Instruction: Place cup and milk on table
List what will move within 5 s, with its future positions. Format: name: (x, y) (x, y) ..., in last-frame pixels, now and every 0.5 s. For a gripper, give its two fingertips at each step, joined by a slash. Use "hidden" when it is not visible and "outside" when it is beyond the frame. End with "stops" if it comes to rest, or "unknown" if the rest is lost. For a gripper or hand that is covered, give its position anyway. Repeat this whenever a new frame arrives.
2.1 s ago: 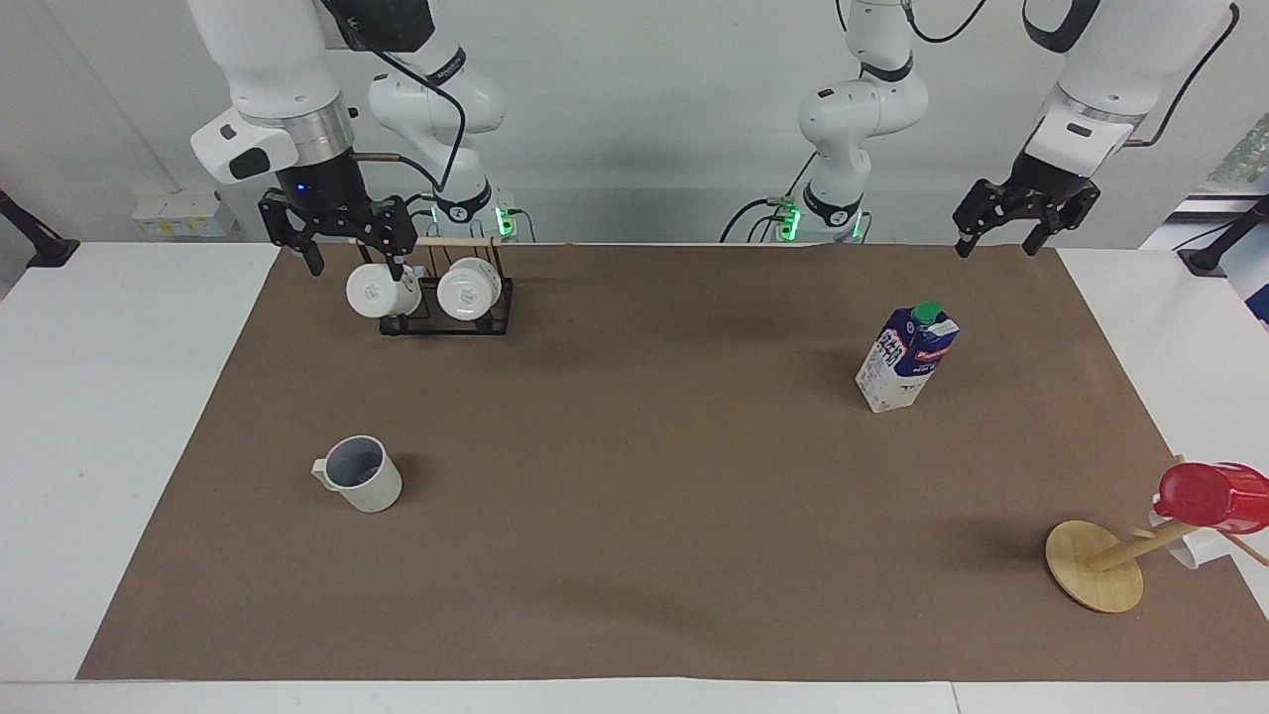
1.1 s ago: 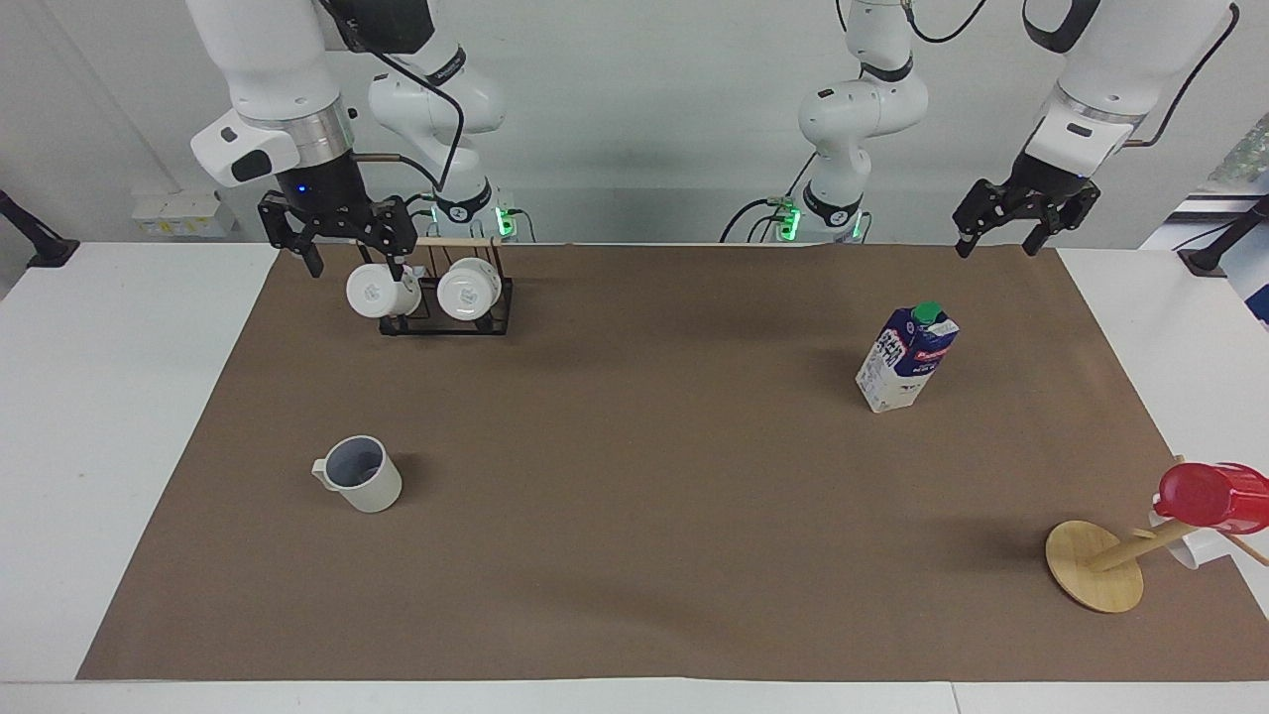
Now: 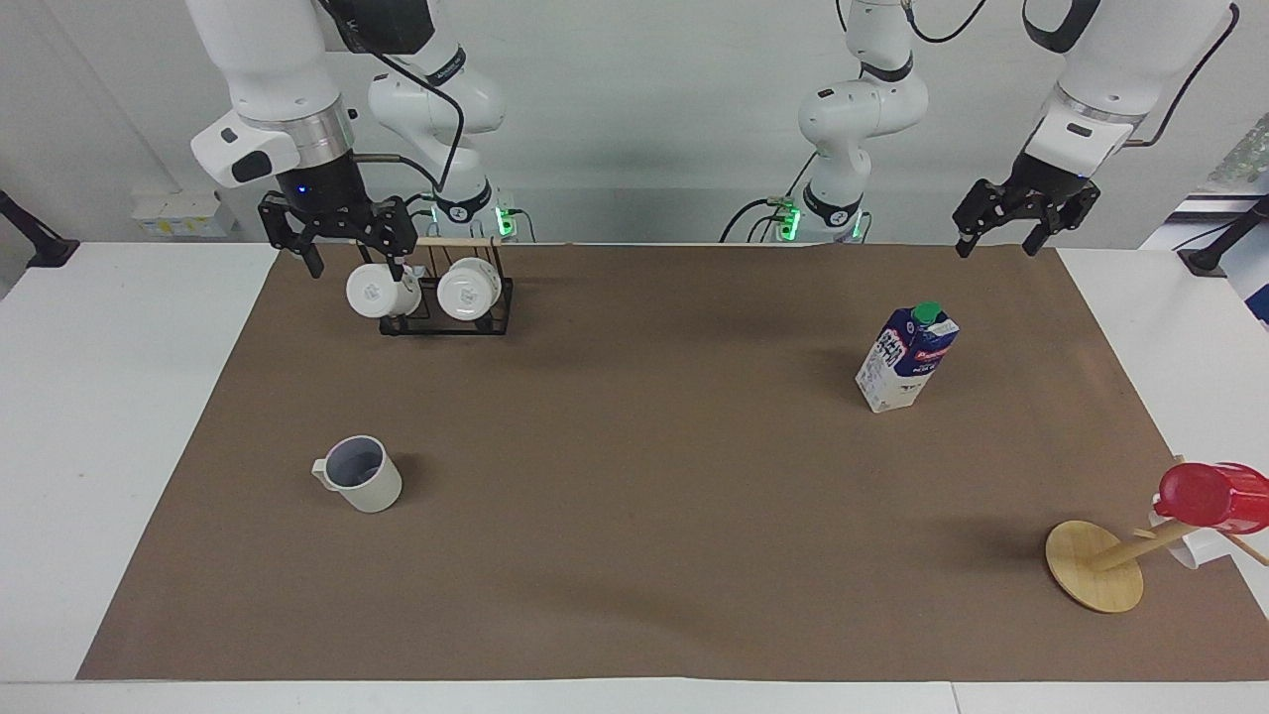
white mug with grey interior: (361, 474) (361, 474) (361, 474) (361, 474) (361, 474) (361, 474) (361, 474) (361, 474) (368, 472) (372, 470) (435, 442)
robot's left gripper: (964, 254)/(1027, 251) (964, 254)/(1027, 251) (964, 254)/(1027, 251) (964, 254)/(1027, 251) (964, 254)/(1027, 251) (964, 254)/(1027, 251) (963, 253)/(1025, 250) (958, 253)/(1021, 250) (959, 253)/(1021, 250) (958, 254)/(1020, 251) (940, 274)/(1001, 272)
robot's right gripper: (320, 272)/(394, 276) (320, 272)/(394, 276) (320, 272)/(394, 276) (314, 278)/(389, 282) (330, 338)/(401, 341) (361, 409)/(425, 410) (358, 452)/(420, 452) (366, 464)/(420, 464) (390, 470)/(400, 470) (394, 467)/(397, 467) (459, 433)/(462, 433)

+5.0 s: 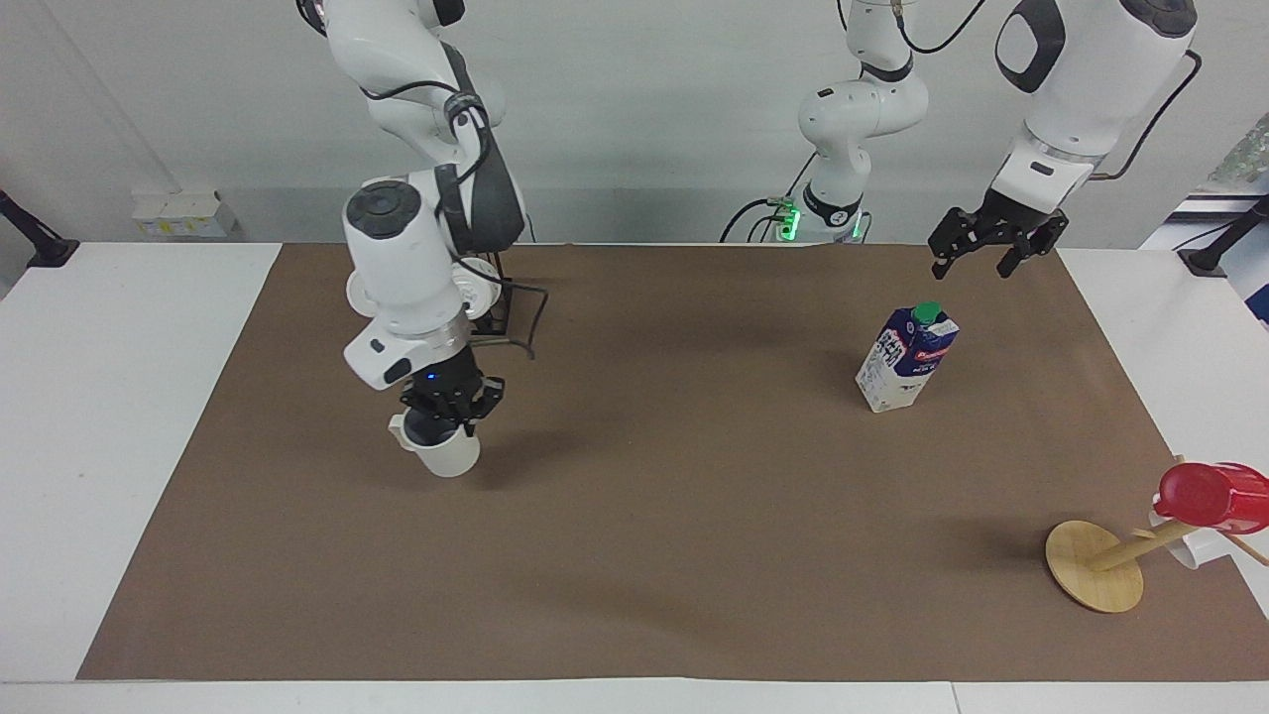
white mug with grey interior: (438, 440) (605, 388) (683, 379) (701, 379) stops
blue and white milk carton: (906, 359) (906, 359) (906, 359) (906, 359) (907, 359) (901, 361) (865, 366) (821, 369) (793, 373) stops
robot's left gripper: (939, 276)/(999, 274) (916, 301)/(974, 300) (905, 324)/(960, 322) (903, 327)/(957, 325) (908, 330)/(945, 329) (913, 332)/(942, 330) (871, 336)/(900, 333) (815, 332)/(844, 330) (795, 348)/(822, 346) (784, 338)/(837, 336) (926, 237)/(993, 237)
robot's right gripper: (468, 431)/(472, 431) (640, 377)/(644, 377) (712, 378)/(715, 378) (721, 377)/(731, 378) (704, 374)/(749, 377) (593, 368)/(657, 380) (405, 312)/(473, 327) (346, 276)/(417, 288) (316, 234)/(390, 242) stops

